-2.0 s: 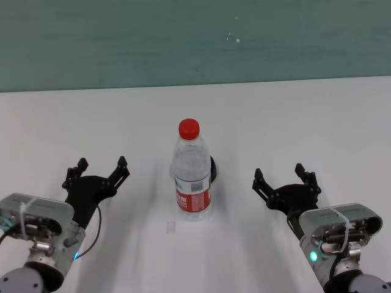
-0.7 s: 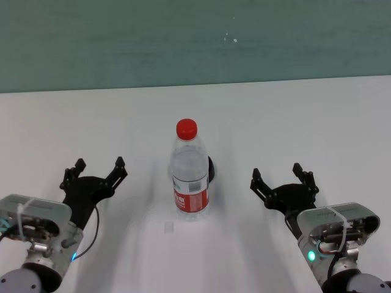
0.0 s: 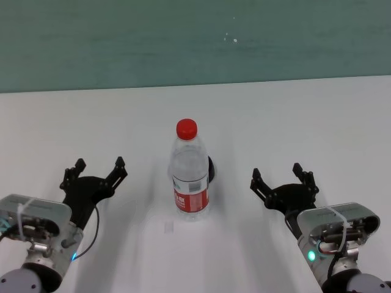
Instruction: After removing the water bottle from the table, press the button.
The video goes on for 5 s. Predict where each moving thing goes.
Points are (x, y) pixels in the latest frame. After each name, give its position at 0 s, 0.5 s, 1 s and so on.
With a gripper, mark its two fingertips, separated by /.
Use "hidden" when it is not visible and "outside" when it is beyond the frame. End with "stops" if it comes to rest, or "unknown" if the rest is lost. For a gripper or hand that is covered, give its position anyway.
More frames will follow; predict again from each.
left gripper: (81, 160)/(120, 158) (81, 160)/(120, 158) (81, 159)/(120, 157) (74, 158)/(113, 156) (71, 173)/(111, 171) (75, 187)/(116, 187) (98, 191)/(138, 194) (116, 188)/(155, 195) (126, 186)/(165, 193) (136, 182)/(175, 190) (138, 179)/(176, 188)

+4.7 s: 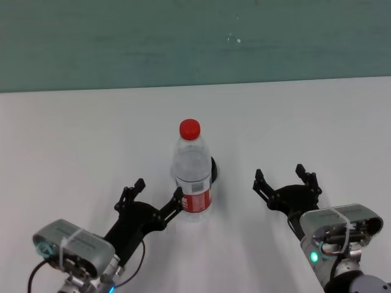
left gripper: (141, 179)/(180, 188) (136, 179)/(174, 187) (131, 179)/(169, 186) (114, 178)/(154, 184) (96, 176)/(136, 182) (81, 174)/(122, 179) (72, 170)/(113, 176) (63, 166)/(103, 173) stops
right gripper: (258, 170)/(299, 165) (258, 170)/(299, 165) (258, 170)/(299, 165) (258, 170)/(299, 165) (258, 170)/(299, 165) (258, 170)/(299, 165) (257, 170)/(298, 165) (257, 170)/(298, 165) (256, 170)/(297, 165) (256, 170)/(297, 165) (252, 164)/(293, 158)

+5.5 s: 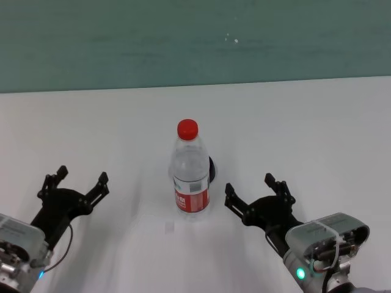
right gripper: (229, 184)/(268, 175) (213, 193)/(252, 179) (202, 193)/(240, 177) (194, 189)/(232, 172) (186, 186)/(224, 168) (180, 182)/(216, 164) (175, 177)/(211, 160) (173, 174)/(208, 157) (174, 173)/(206, 158) (176, 171)/(205, 159) (176, 171)/(204, 159)

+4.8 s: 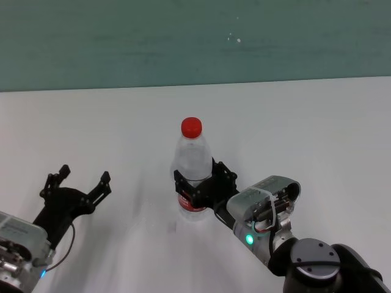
clear water bottle with red cap: (194, 170) (193, 169) (214, 152) (260, 144) (295, 147) (304, 153) (307, 161) (308, 162) (308, 164) stops
right gripper: (177, 171)/(204, 159) (176, 170)/(204, 158) (197, 153)/(229, 144) (242, 144)/(278, 138) (277, 145)/(315, 143) (286, 150)/(325, 150) (290, 157)/(328, 157) (290, 159)/(328, 159) (290, 160)/(327, 161) (289, 161)/(327, 161) (286, 162)/(327, 159)

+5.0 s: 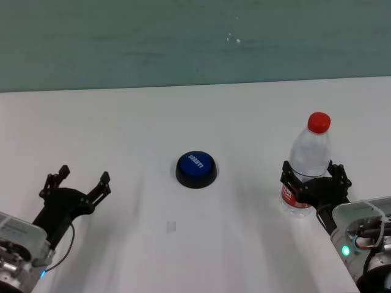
right gripper: (286, 162)/(327, 159) (285, 162)/(328, 158) (284, 163)/(327, 159) (288, 170)/(332, 165) (291, 177)/(336, 171) (278, 180)/(323, 172) (265, 182)/(309, 173) (257, 182)/(300, 172) (248, 178)/(289, 166) (238, 171)/(279, 158) (233, 161)/(273, 147)

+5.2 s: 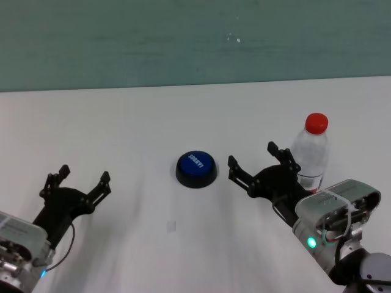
right gripper: (231, 157)/(271, 143) (224, 151)/(262, 137) (213, 145)/(250, 131) (207, 142)/(244, 127) (207, 149)/(242, 135) (206, 161)/(240, 142) (203, 159)/(237, 142) (199, 153)/(232, 139) (196, 150)/(229, 137) (196, 152)/(229, 138) (195, 153)/(228, 140)

